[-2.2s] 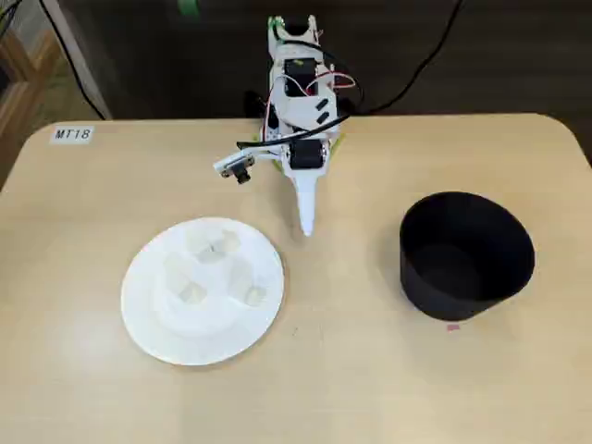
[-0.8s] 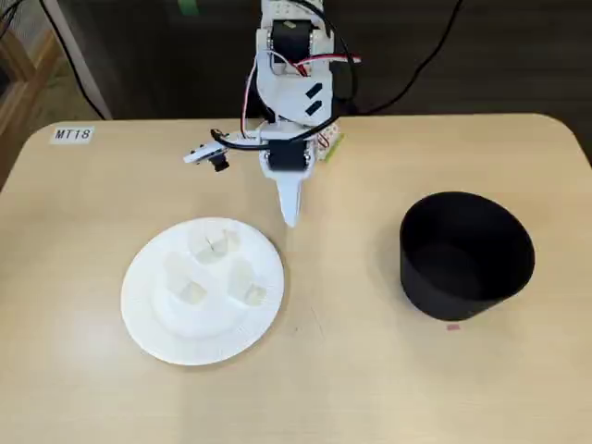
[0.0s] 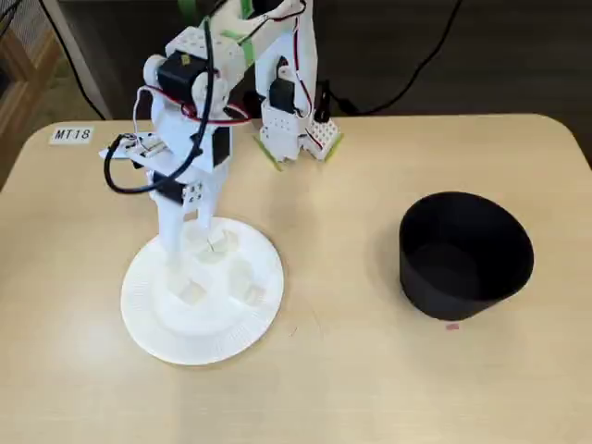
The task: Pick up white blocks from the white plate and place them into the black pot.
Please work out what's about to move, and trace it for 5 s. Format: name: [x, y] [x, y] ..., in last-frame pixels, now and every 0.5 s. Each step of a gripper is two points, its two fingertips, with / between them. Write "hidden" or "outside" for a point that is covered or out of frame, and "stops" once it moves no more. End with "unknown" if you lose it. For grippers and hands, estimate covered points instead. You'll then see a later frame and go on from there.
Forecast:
white block: [191, 292] [191, 292] [191, 292] [176, 290] [257, 278] [428, 255] [477, 264] [474, 291] stops
white robot gripper: [172, 256]/[204, 231] [160, 284]/[201, 252] [160, 298]/[198, 268] [155, 300]/[184, 278] [252, 290]/[263, 275] [438, 268]/[424, 253] [500, 263]/[468, 240] [470, 268]/[436, 244] [377, 266]/[362, 245] [285, 264]/[288, 246] [242, 275]/[258, 255]

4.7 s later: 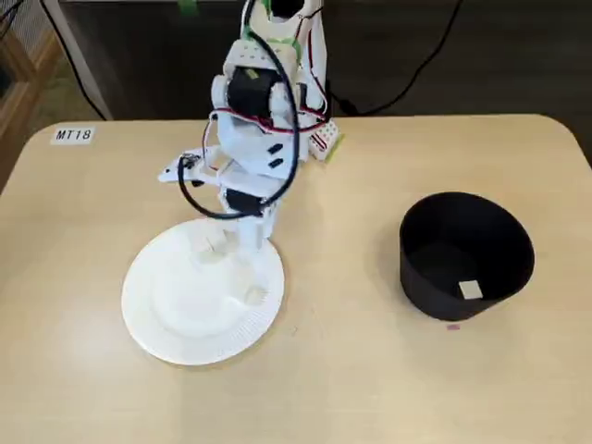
white block: [470, 293] [470, 293] [470, 293] [470, 293] [470, 293] [470, 293] [470, 293] [465, 293] [445, 291] [439, 291] [437, 290]
white block: [253, 294] [251, 295] [250, 295] [248, 296] [228, 298] [223, 312] [477, 238] [461, 254] [472, 281] stops
white robot gripper: [248, 263]/[259, 246] [238, 283]/[257, 261] [227, 304]/[255, 276] [219, 320]/[252, 290] [216, 307]/[235, 290] [216, 326]/[230, 303] [500, 244]/[470, 237] [476, 250]/[452, 242] [443, 228]/[430, 229] [288, 215]/[286, 211] [209, 223]/[213, 213]

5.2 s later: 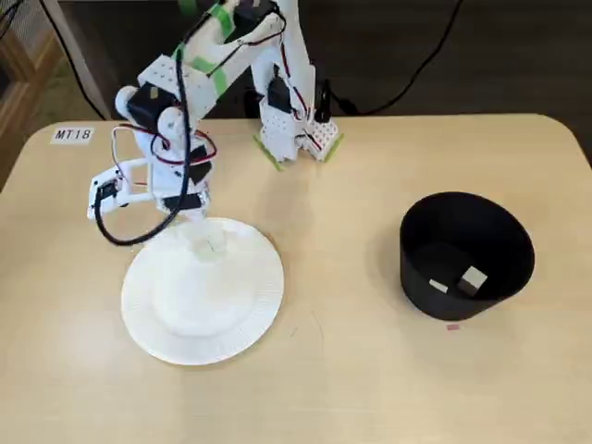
white block: [204, 249] [204, 249] [202, 248] [201, 246] [201, 246] [200, 246] [198, 244] [196, 243] [196, 242] [196, 241] [235, 259]
white robot gripper: [198, 231]/[203, 219] [198, 256]/[199, 228] [198, 263]/[197, 230] [199, 269]/[195, 232] [204, 270]/[197, 234] [205, 260]/[199, 236] [201, 259]/[197, 235] [191, 274]/[189, 232] [192, 270]/[189, 232] [194, 258]/[194, 234] [232, 275]/[236, 255]

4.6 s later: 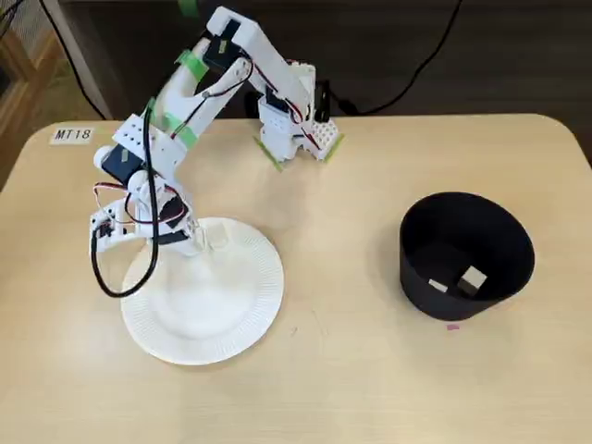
white block: [196, 241] [245, 264] [353, 263] [459, 247] [426, 264] [424, 263] stops
white robot gripper: [194, 255]/[195, 234] [241, 280]/[246, 261] [357, 278]/[351, 260] [491, 254]/[460, 233] [498, 254]/[454, 229] [388, 239]/[379, 220] [279, 224]/[303, 212] [191, 215]/[242, 205] [191, 229]/[240, 208] [192, 241]/[236, 217] [193, 250]/[229, 231]

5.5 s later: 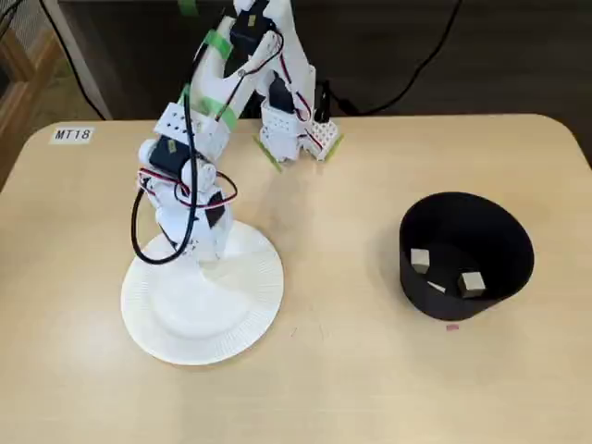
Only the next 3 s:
white block: [207, 256] [210, 317] [421, 239] [460, 226] [436, 251] [448, 260] [460, 269]
white robot gripper: [191, 265]/[220, 253] [192, 317]/[216, 303] [409, 255]/[412, 239] [467, 229]/[452, 227] [473, 215]/[444, 222] [398, 217]/[382, 219] [322, 219]/[320, 216]

